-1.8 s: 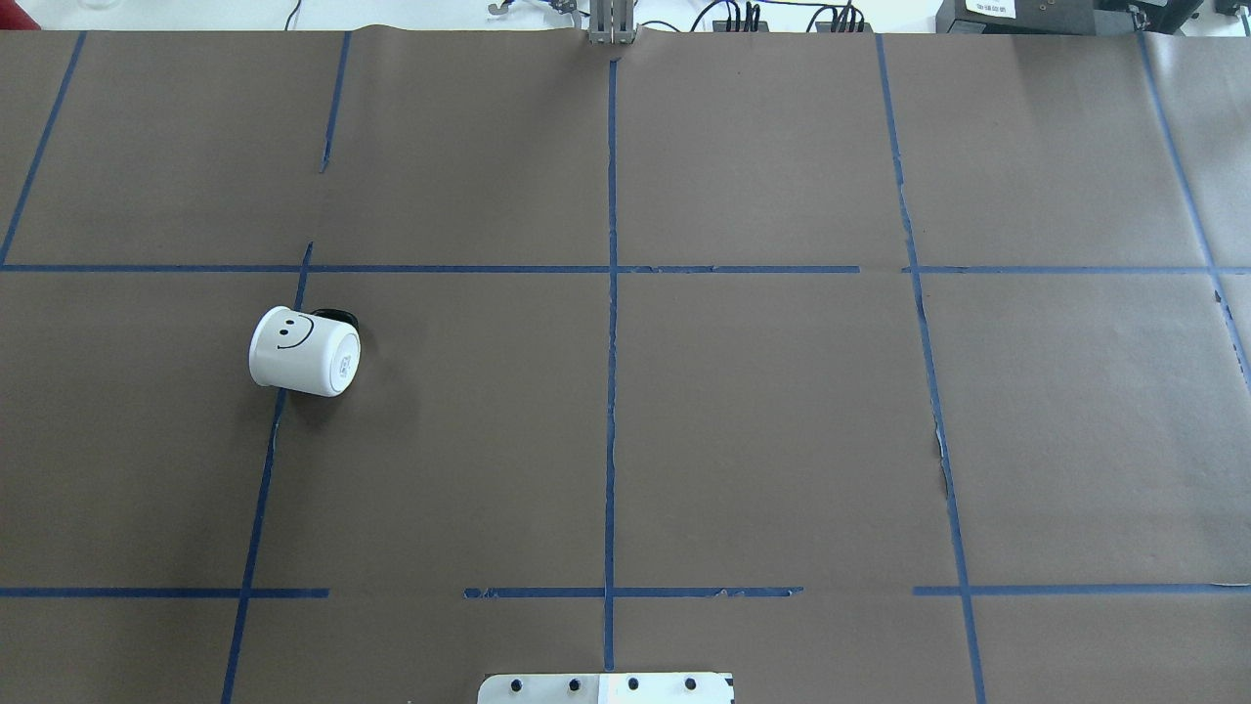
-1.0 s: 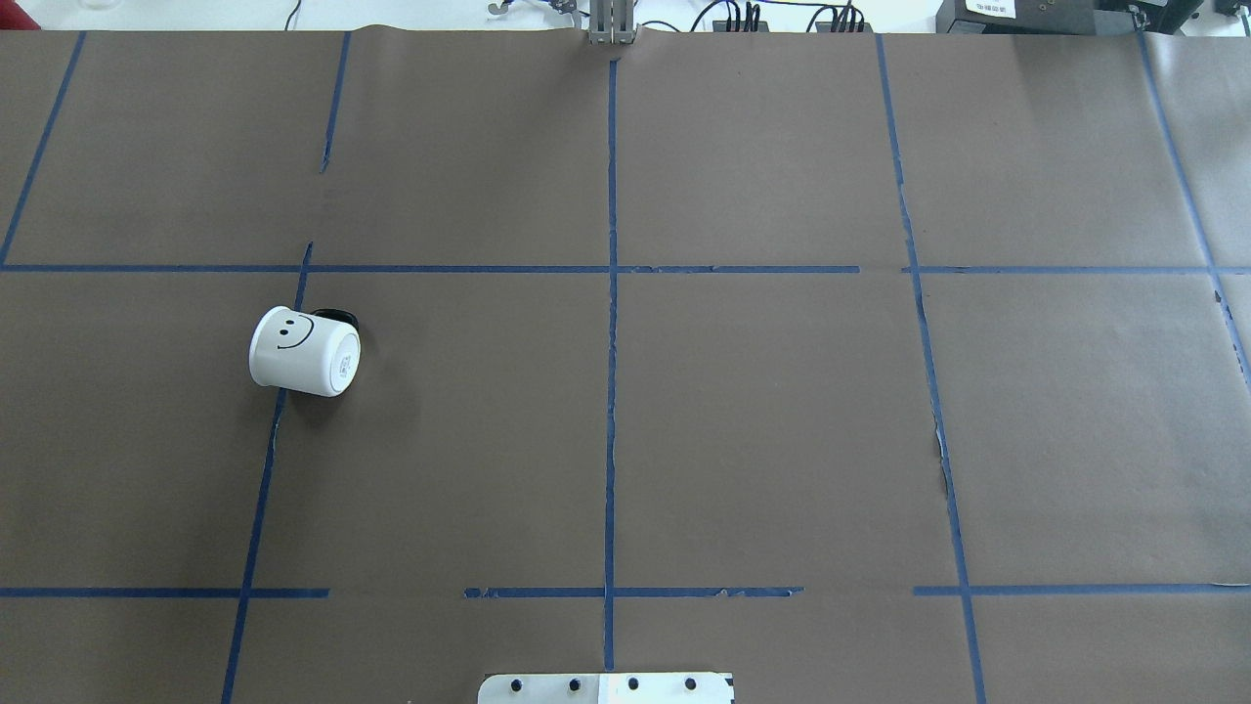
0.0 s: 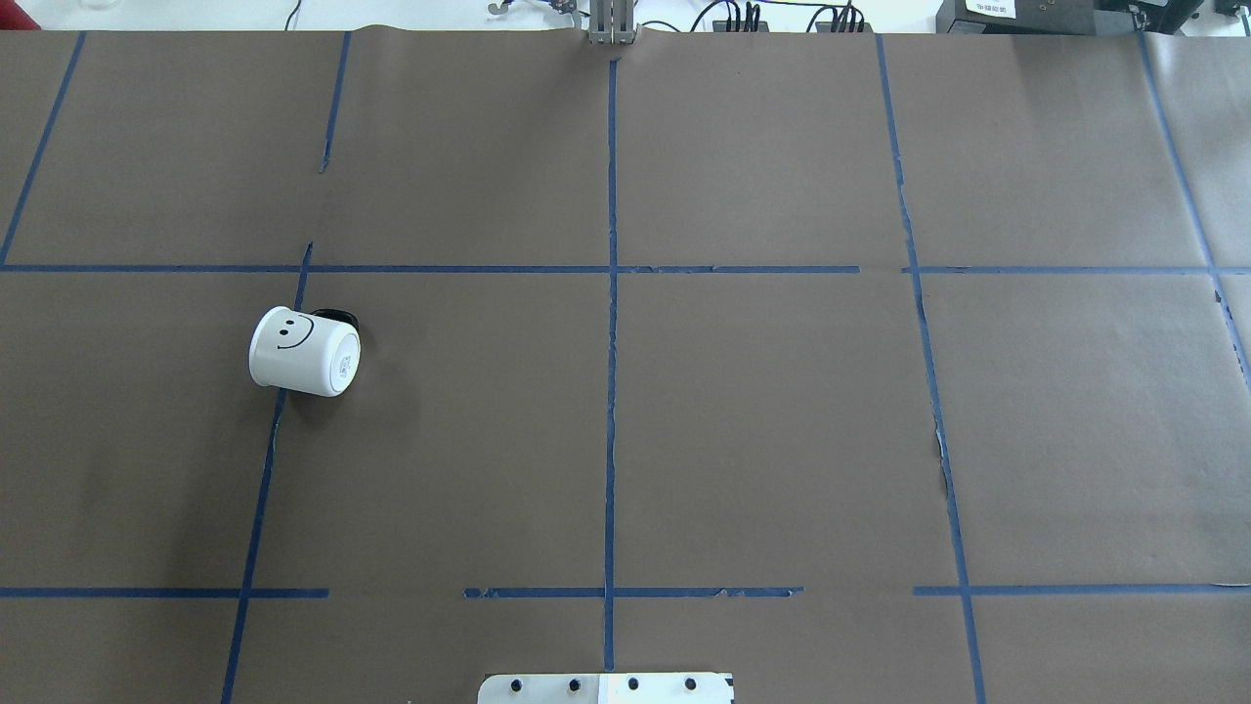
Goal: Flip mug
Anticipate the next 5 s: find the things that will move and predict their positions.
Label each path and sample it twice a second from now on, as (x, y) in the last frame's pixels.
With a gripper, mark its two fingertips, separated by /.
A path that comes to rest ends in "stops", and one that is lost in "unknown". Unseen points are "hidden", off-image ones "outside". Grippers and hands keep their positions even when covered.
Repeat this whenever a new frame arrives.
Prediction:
robot's left gripper: outside outside (45, 298)/(91, 270) (194, 279)/(225, 237) (213, 302)/(229, 263) (213, 329)/(221, 291) (227, 328)/(234, 292) (252, 334)/(260, 300) (276, 342)/(286, 309) (292, 351)/(301, 319) (309, 349)/(315, 327)

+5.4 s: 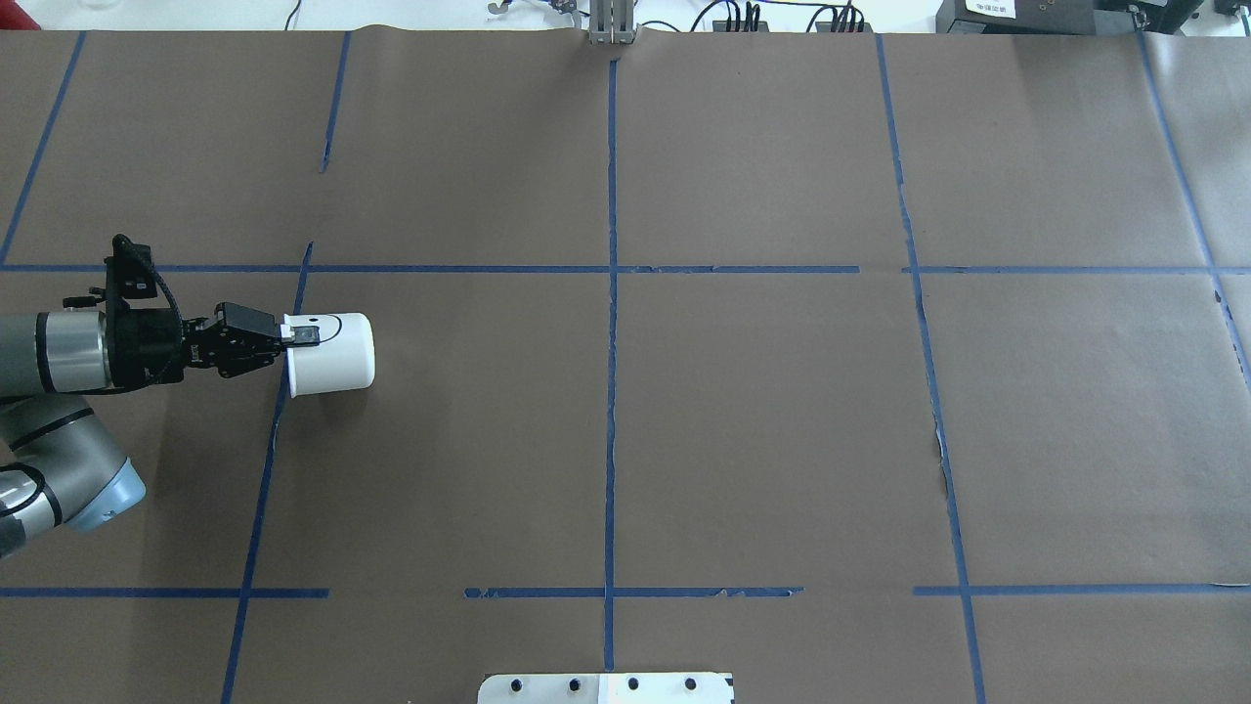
white smiley mug with black handle: (328, 354) (339, 348) (372, 329) (434, 295) (506, 274) (561, 286) (590, 300) (599, 314) (599, 327) (601, 343) (602, 361)
robot's left gripper: (317, 339)/(318, 337) (325, 333)/(326, 331) (356, 317)/(356, 314) (429, 269)/(430, 266) (516, 243)/(519, 240) (575, 259)/(579, 256) (615, 280)/(619, 277) (618, 293)/(622, 290) (625, 320)/(629, 317) (626, 332)/(631, 330) (632, 351)/(636, 349)

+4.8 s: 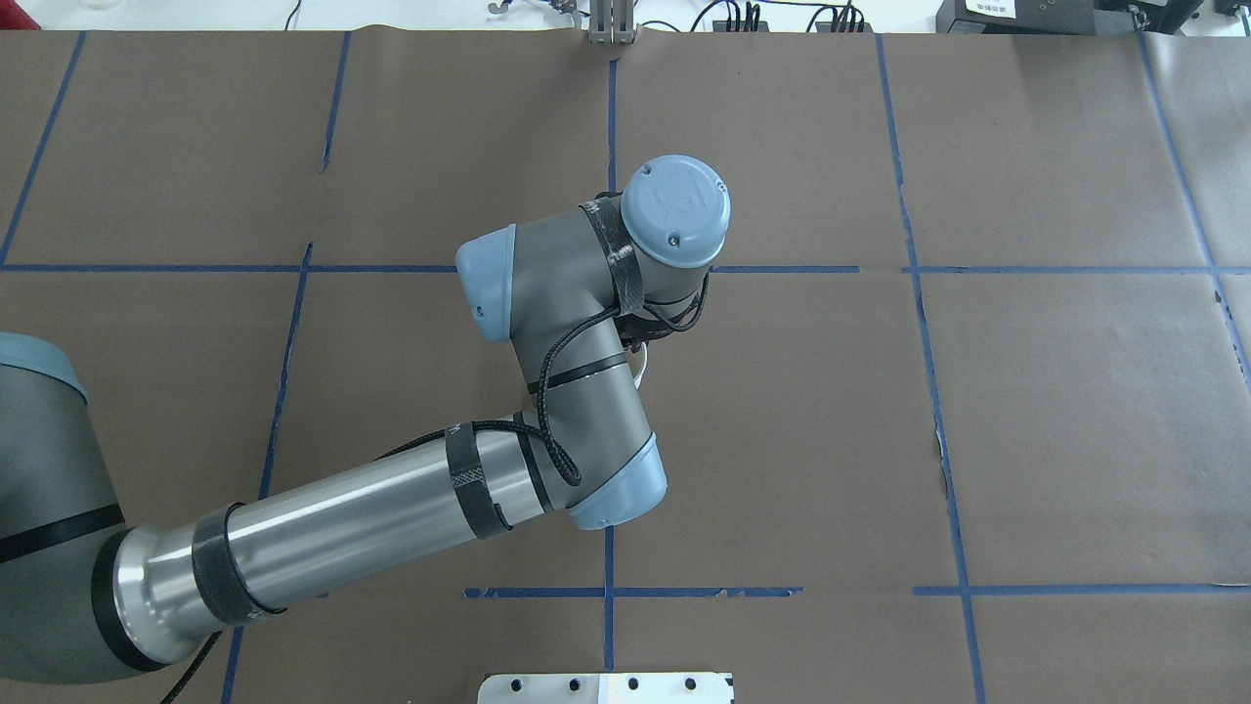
robot's left gripper: (630, 344)/(634, 342) (633, 355)/(637, 353) (633, 357)/(637, 355) (623, 367)/(648, 356) (611, 367)/(681, 338) (543, 346)/(624, 325) (379, 279)/(468, 275) (166, 247)/(259, 261) outside outside outside

